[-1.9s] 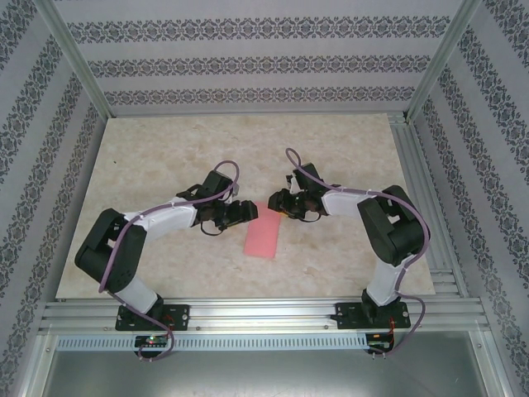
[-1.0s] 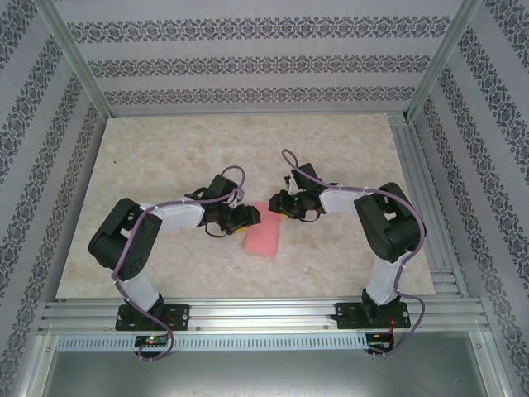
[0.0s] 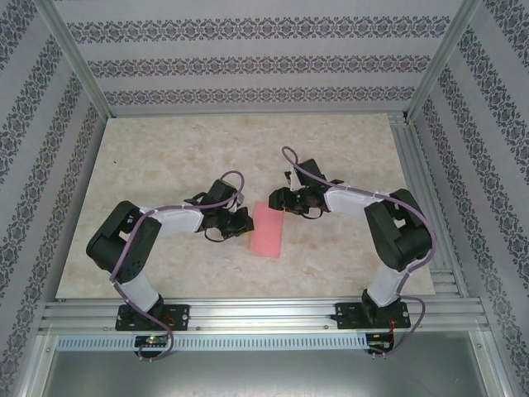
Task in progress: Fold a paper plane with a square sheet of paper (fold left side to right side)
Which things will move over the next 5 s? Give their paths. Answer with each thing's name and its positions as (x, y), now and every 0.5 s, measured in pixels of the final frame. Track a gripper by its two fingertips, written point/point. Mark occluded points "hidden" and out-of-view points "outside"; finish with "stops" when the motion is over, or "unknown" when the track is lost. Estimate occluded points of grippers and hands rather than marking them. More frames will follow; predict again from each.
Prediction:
robot's left gripper: (253, 230)/(253, 229) (256, 232)/(256, 232) (257, 233)/(257, 233) (257, 233)/(257, 233) (257, 231)/(258, 231) (243, 226)/(254, 221) (247, 212)/(255, 209) (240, 221)/(250, 217) (238, 222)/(249, 217) (238, 222)/(249, 217) (248, 210)/(258, 206)
robot's right gripper: (270, 205)/(280, 208) (275, 232)/(287, 227) (258, 263)/(269, 251) (251, 266)/(259, 253) (256, 259)/(256, 259) (259, 253)/(259, 253) (256, 261)/(265, 247) (254, 271)/(261, 250) (261, 255)/(267, 241) (263, 247)/(263, 247) (261, 252)/(261, 252)

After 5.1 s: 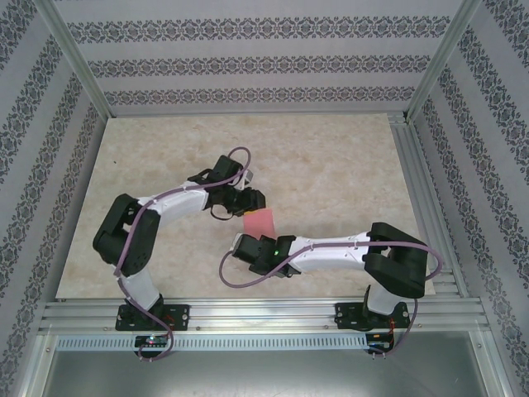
robot's left gripper: (256, 211)/(265, 207) (264, 214)/(272, 211) (266, 215)/(274, 212) (266, 217)/(274, 214) (266, 217)/(273, 214) (266, 217)/(273, 214) (245, 215)/(258, 210) (233, 246)/(245, 239) (240, 255)/(251, 248) (249, 255)/(253, 253) (251, 252)/(252, 252)
robot's right gripper: (261, 254)/(261, 253) (257, 256)/(260, 250) (249, 255)/(254, 244) (248, 252)/(250, 249) (248, 263)/(253, 251) (251, 264)/(263, 243) (267, 224)/(279, 221) (262, 225)/(271, 228) stops

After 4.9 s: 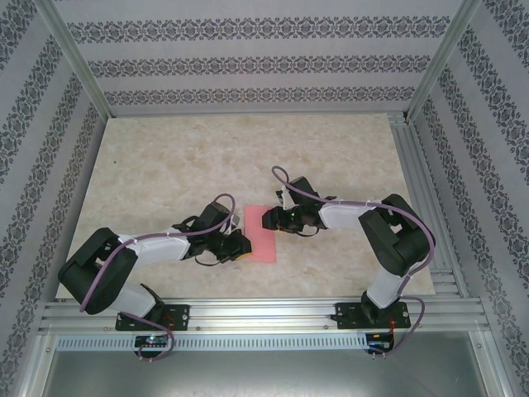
robot's left gripper: (250, 253)/(252, 252) (251, 253)/(252, 252) (254, 255)/(255, 255) (256, 252)/(257, 252) (255, 253)/(256, 253) (256, 252)/(256, 251) (255, 251)/(256, 251) (255, 250)/(255, 250) (239, 248)/(252, 238) (248, 219)/(254, 215) (263, 222)/(266, 220)
robot's right gripper: (263, 225)/(273, 227) (263, 224)/(273, 226) (259, 246)/(271, 235) (259, 280)/(265, 265) (255, 268)/(261, 254) (253, 265)/(257, 255) (254, 262)/(258, 254) (257, 253)/(257, 253) (258, 252)/(258, 252) (261, 253)/(261, 253) (261, 255)/(262, 253)

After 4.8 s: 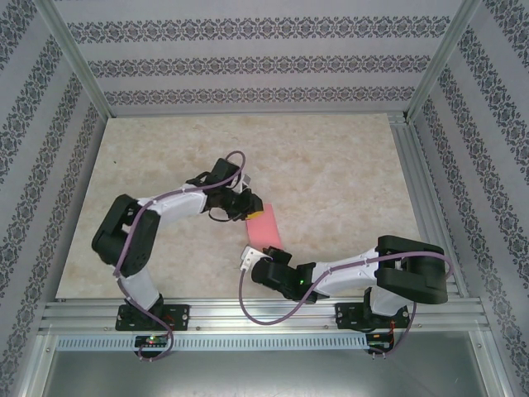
robot's left gripper: (259, 214)/(263, 211) (264, 225)/(267, 224) (266, 225)/(268, 224) (266, 226)/(267, 225) (266, 226)/(267, 225) (268, 225)/(269, 225) (269, 225)/(270, 224) (270, 224)/(271, 224) (272, 213)/(275, 211) (270, 218)/(272, 217) (270, 218)/(271, 217)
robot's right gripper: (261, 253)/(261, 253) (261, 257)/(263, 252) (256, 255)/(259, 249) (259, 254)/(259, 254) (262, 250)/(262, 250) (269, 243)/(269, 243) (273, 240)/(273, 240) (274, 237)/(274, 237) (274, 239)/(274, 239) (272, 236)/(272, 236) (273, 235)/(273, 235)

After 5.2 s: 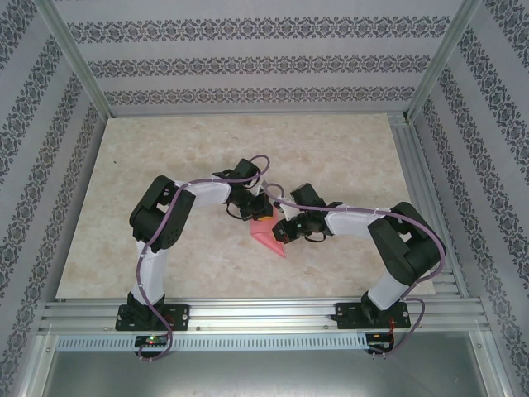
robot's left gripper: (270, 218)/(271, 218) (270, 218)/(271, 218) (270, 218)/(271, 218) (263, 215)/(268, 213) (251, 217)/(255, 215) (264, 235)/(267, 233) (264, 239)/(266, 238) stops
robot's right gripper: (273, 235)/(273, 235) (276, 236)/(276, 236) (276, 237)/(276, 237) (275, 238)/(275, 238) (274, 237)/(274, 237) (274, 237)/(274, 237) (273, 237)/(273, 237) (274, 237)/(274, 237) (273, 236)/(276, 235) (278, 239)/(282, 238) (270, 255)/(275, 254)

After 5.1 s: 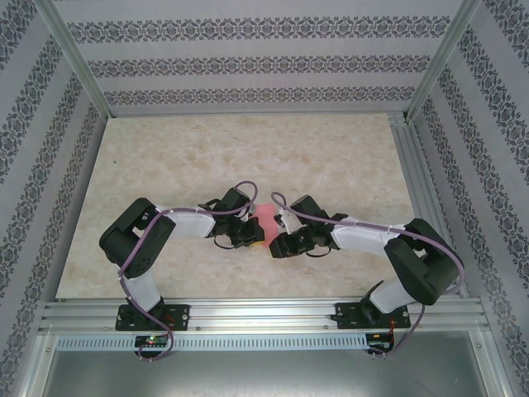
robot's left gripper: (262, 242)/(264, 241) (262, 242)/(263, 241) (262, 241)/(263, 241) (257, 234)/(261, 233) (269, 243)/(270, 242) (271, 245)/(271, 245) (267, 245)/(268, 245) (255, 237)/(256, 236) (237, 227)/(239, 226) (254, 232)/(255, 231) (258, 234)/(259, 234)

